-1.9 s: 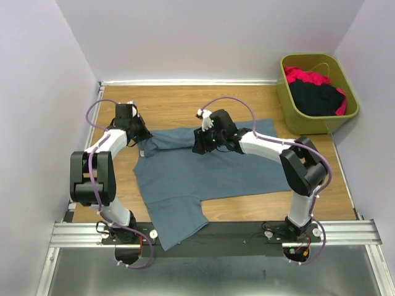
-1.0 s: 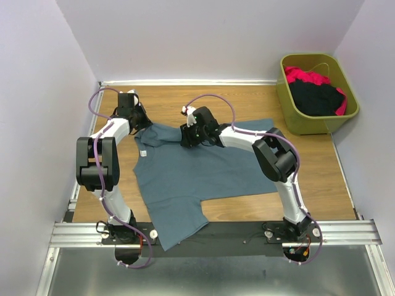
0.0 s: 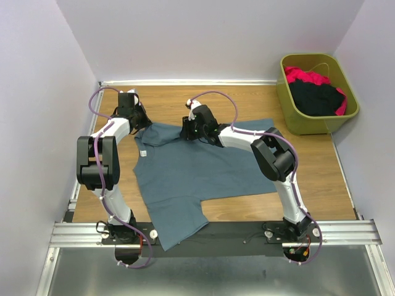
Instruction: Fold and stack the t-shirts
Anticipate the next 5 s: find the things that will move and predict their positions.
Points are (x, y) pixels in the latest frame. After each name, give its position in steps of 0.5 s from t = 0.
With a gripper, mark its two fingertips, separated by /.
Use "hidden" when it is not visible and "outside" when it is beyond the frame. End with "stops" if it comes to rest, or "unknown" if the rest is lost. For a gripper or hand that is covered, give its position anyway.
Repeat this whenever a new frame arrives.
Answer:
robot's left gripper: (151, 123)/(151, 123) (150, 124)/(150, 124) (141, 134)/(152, 129) (140, 146)/(153, 141) (147, 146)/(158, 142) (151, 148)/(159, 146) (156, 145)/(156, 145) (157, 142)/(157, 142) stops
robot's right gripper: (180, 135)/(184, 134) (181, 136)/(181, 136) (184, 144)/(184, 144) (188, 142)/(188, 142) (188, 141)/(188, 141) (188, 141)/(188, 141) (186, 144)/(192, 143) (187, 148)/(192, 147) (185, 148)/(190, 147) (184, 147)/(188, 147) (187, 148)/(187, 148)

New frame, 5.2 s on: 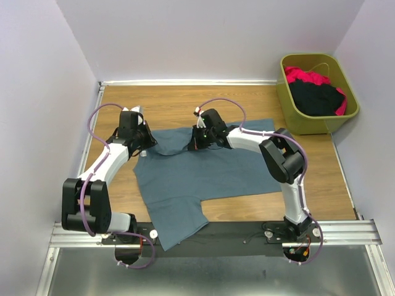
blue-gray t-shirt: (206, 171) (206, 171) (206, 171) (206, 171) (206, 171) (206, 171) (206, 171) (206, 171) (205, 171) (201, 170) (198, 169)
robot's left gripper: (157, 142)/(157, 142) (155, 153)/(155, 153) (157, 164)/(157, 164) (157, 166)/(157, 166) (158, 171)/(158, 171) (155, 174)/(163, 170) (144, 154)/(156, 148) (149, 137)/(156, 132) (144, 139)/(148, 136) (139, 138)/(144, 136) (137, 139)/(142, 136)
robot's right gripper: (188, 148)/(188, 148) (190, 151)/(190, 151) (193, 160)/(193, 160) (196, 162)/(196, 162) (198, 165)/(198, 165) (199, 165)/(205, 165) (240, 135)/(249, 137) (248, 135)/(256, 137) (260, 133)/(267, 136) (266, 136)/(273, 140) (264, 133)/(270, 137)

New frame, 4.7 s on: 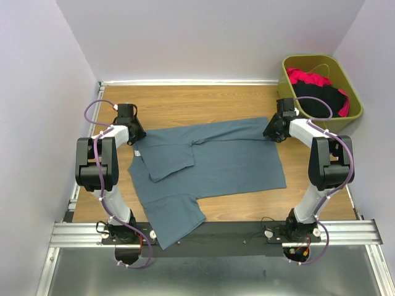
blue-gray t-shirt: (201, 170) (196, 168) (193, 167) stops
robot's left gripper: (139, 138)/(144, 136) (132, 139)/(138, 136) (129, 140)/(134, 137) (129, 140)/(134, 137) (129, 140)/(134, 137) (129, 140)/(134, 137) (127, 140)/(138, 134) (138, 132)/(150, 128) (168, 157)/(179, 156) (167, 163)/(177, 162) (145, 158)/(157, 152)
robot's right gripper: (265, 135)/(272, 139) (261, 130)/(268, 134) (253, 125)/(259, 129) (252, 128)/(258, 131) (258, 130)/(258, 130) (261, 125)/(261, 125) (255, 123)/(261, 125) (212, 123)/(218, 123) (199, 131)/(204, 130) (201, 139)/(207, 138) (184, 156)/(193, 154)

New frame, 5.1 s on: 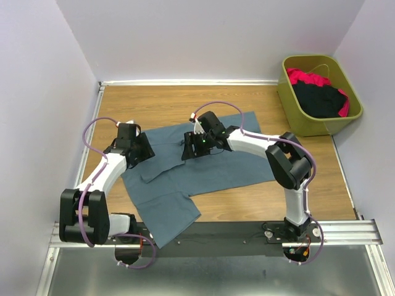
robot's left gripper: (143, 159)/(155, 154) (141, 160)/(153, 154) (141, 159)/(152, 153) (140, 160)/(151, 154) (136, 164)/(148, 158) (137, 167)/(149, 160) (138, 175)/(150, 168) (140, 178)/(152, 171) (145, 179)/(152, 174) (147, 178)/(149, 176) (148, 177)/(148, 177)
robot's right gripper: (182, 158)/(192, 156) (178, 161)/(186, 161) (179, 163)/(183, 163) (179, 161)/(180, 161) (174, 150)/(175, 150) (177, 153)/(181, 153) (179, 157)/(183, 157) (180, 160)/(183, 159) (180, 161)/(184, 160) (181, 161)/(184, 160) (186, 162)/(190, 161)

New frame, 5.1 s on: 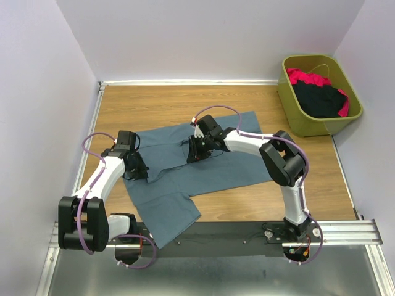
blue-gray t-shirt: (193, 167) (193, 167) (193, 167) (193, 167) (193, 167) (193, 168) (193, 168) (193, 165) (195, 153) (195, 148) (195, 148)
robot's left gripper: (148, 177)/(148, 177) (148, 177)/(148, 177) (148, 177)/(148, 177) (147, 177)/(147, 177) (146, 176)/(146, 176) (142, 181)/(149, 177) (136, 149)/(143, 145) (130, 138)/(135, 135) (134, 120)/(139, 116) (123, 119)/(135, 111) (122, 160)/(134, 153)
robot's right gripper: (187, 162)/(191, 161) (186, 162)/(189, 162) (185, 164)/(187, 164) (187, 163)/(187, 163) (189, 161)/(189, 161) (188, 163)/(193, 163) (224, 124)/(231, 126) (236, 119)/(243, 122) (244, 106)/(250, 109) (250, 105)/(260, 110) (254, 133)/(265, 136)

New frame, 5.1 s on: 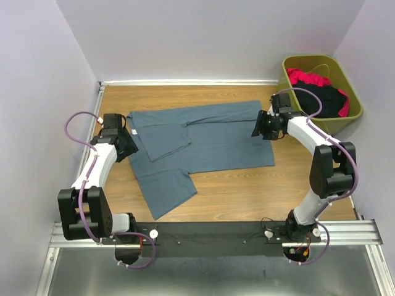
blue-gray t-shirt: (195, 148) (195, 146) (196, 144) (196, 140) stops
robot's left gripper: (125, 157)/(136, 151) (146, 129)/(156, 125) (155, 129)/(165, 126) (158, 118)/(168, 115) (143, 127)/(154, 123) (130, 167)/(140, 161) (132, 169)/(141, 163) (138, 164)/(138, 164) stops
robot's right gripper: (252, 135)/(263, 138) (242, 135)/(252, 137) (242, 130)/(252, 132) (243, 123)/(253, 124) (248, 130)/(260, 131) (252, 141)/(264, 143) (254, 145)/(266, 147) (258, 148)/(271, 151) (263, 151)/(274, 154) (269, 153)/(279, 157) (270, 153)/(278, 157)

